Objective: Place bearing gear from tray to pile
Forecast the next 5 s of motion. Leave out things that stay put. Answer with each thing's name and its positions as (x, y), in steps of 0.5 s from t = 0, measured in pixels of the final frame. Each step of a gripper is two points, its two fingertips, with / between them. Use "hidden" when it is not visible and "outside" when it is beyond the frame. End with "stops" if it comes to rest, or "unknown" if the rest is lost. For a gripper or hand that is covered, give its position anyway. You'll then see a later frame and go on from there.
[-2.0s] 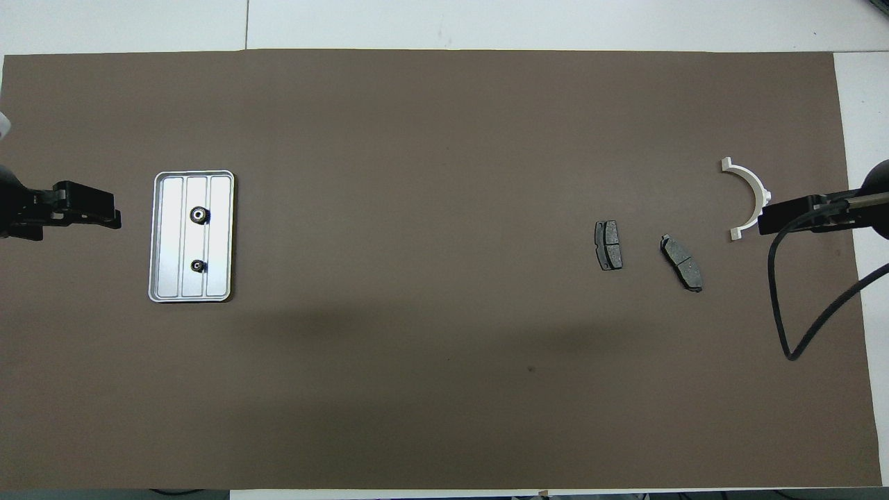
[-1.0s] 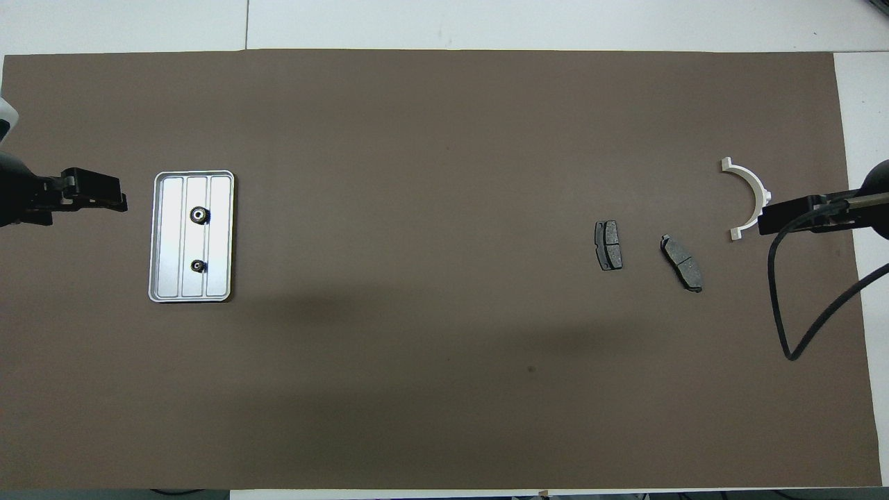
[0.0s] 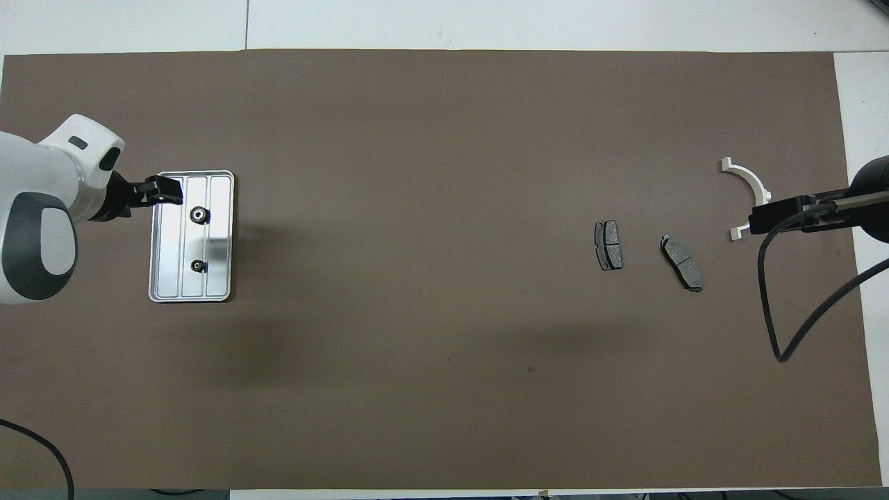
larger black bearing gear: (200, 215) (200, 215) (200, 215) (200, 215) (200, 215) (206, 214) (307, 211) hidden hidden hidden (414, 235)
robot's left gripper: (189, 200)/(146, 210) (196, 205)/(160, 212) (213, 205)/(179, 212) (211, 204)/(184, 210) (207, 205)/(190, 209) (206, 205)/(188, 209) (294, 187)/(276, 195) (409, 207)/(393, 217) (420, 218)/(405, 228) (419, 222)/(399, 234) (319, 198)/(271, 219)

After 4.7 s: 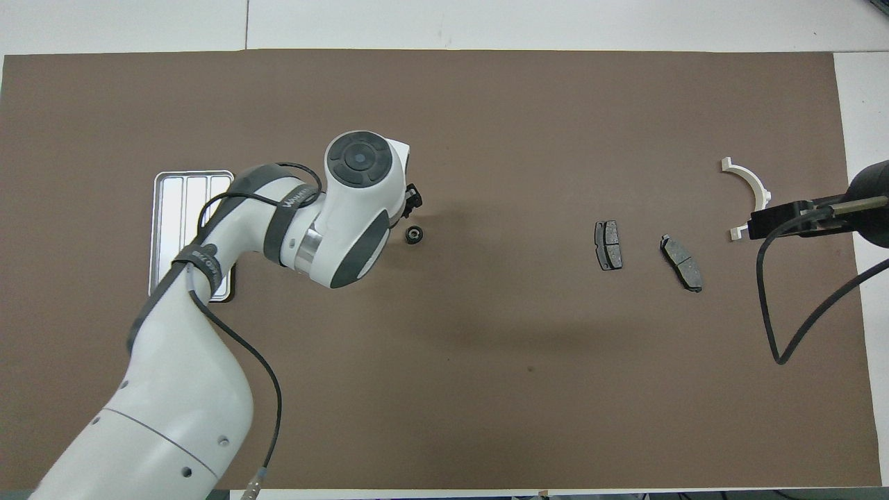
smaller black bearing gear: hidden (199, 265) (199, 265) (199, 265) (199, 265) (199, 265) (199, 265) (199, 265) (199, 265) (204, 255) (250, 217)
robot's left gripper: (401, 211)/(365, 234) (239, 208)/(188, 224) (198, 237)/(152, 245) (209, 248)/(163, 255) (210, 253)/(171, 259) (201, 258)/(175, 263) (203, 259)/(176, 264) (204, 261)/(179, 266) (201, 262)/(184, 265) (202, 259)/(190, 262) (261, 206)/(249, 212)
robot's right gripper: (835, 221)/(757, 229) (781, 236)/(702, 229) (581, 244)/(518, 222) (482, 242)/(433, 219) (446, 235)/(404, 212) (434, 246)/(392, 226) (432, 244)/(394, 226) (423, 235)/(402, 225) (424, 231)/(408, 224) (537, 171)/(516, 168) (653, 132)/(632, 136)

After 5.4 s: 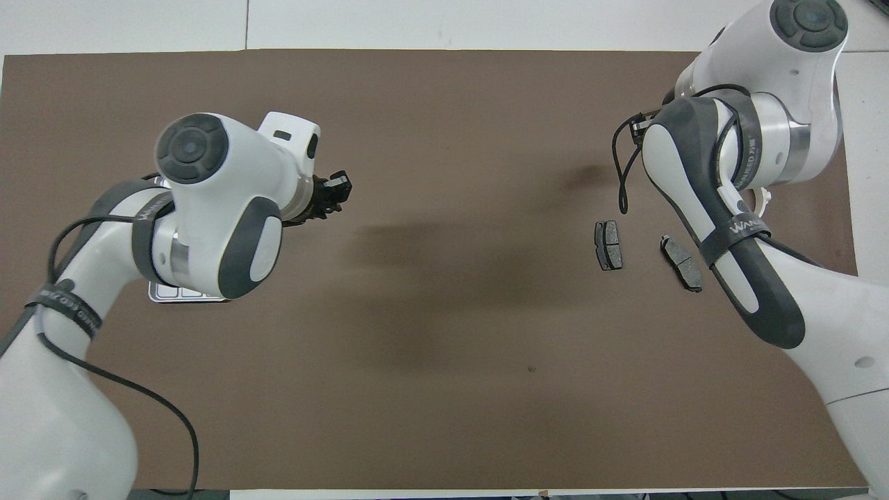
smaller black bearing gear: (336, 200) hidden hidden (389, 236) (389, 236) hidden hidden hidden hidden hidden hidden
robot's left gripper: (361, 203)/(349, 209) (395, 229)/(384, 234) (383, 216)/(357, 230) (256, 183)/(205, 214) (153, 207)/(91, 231) (125, 221)/(58, 243) (114, 222)/(47, 243) stops
robot's right gripper: (656, 143)/(637, 147) (640, 151)/(623, 154) (637, 155)/(619, 159) (631, 161)/(584, 167) (505, 225)/(451, 208) (434, 270)/(388, 248) (425, 265)/(384, 240) (414, 255)/(374, 232) (404, 243)/(380, 229) (401, 236)/(390, 230) (528, 162)/(514, 160)

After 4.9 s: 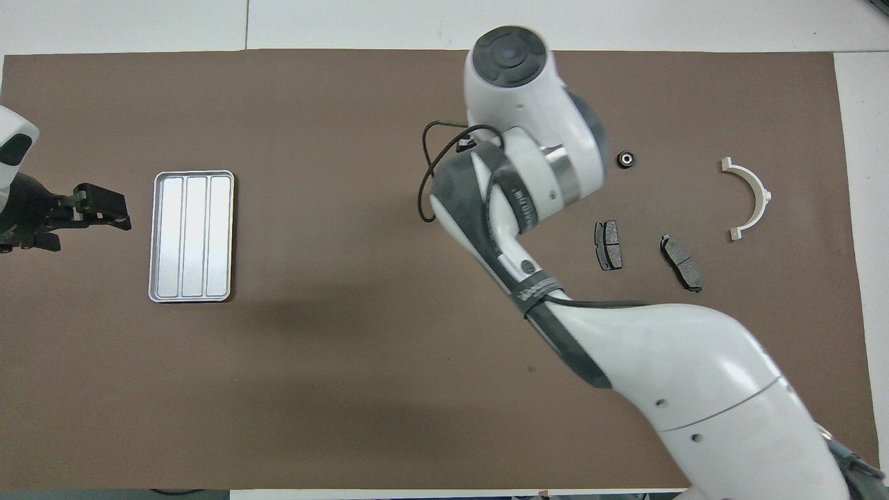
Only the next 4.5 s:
robot's left gripper: (119, 220)/(52, 241) (99, 196)/(28, 218) (107, 201)/(34, 220) stops
robot's right gripper: (508, 171)/(495, 168) (668, 128)/(655, 130) (684, 151)/(672, 154) (686, 154)/(675, 157) (684, 155)/(671, 158) (702, 145)/(652, 158) (779, 158)/(713, 173) (843, 196)/(766, 211) (862, 212)/(782, 225) (858, 221)/(779, 232)

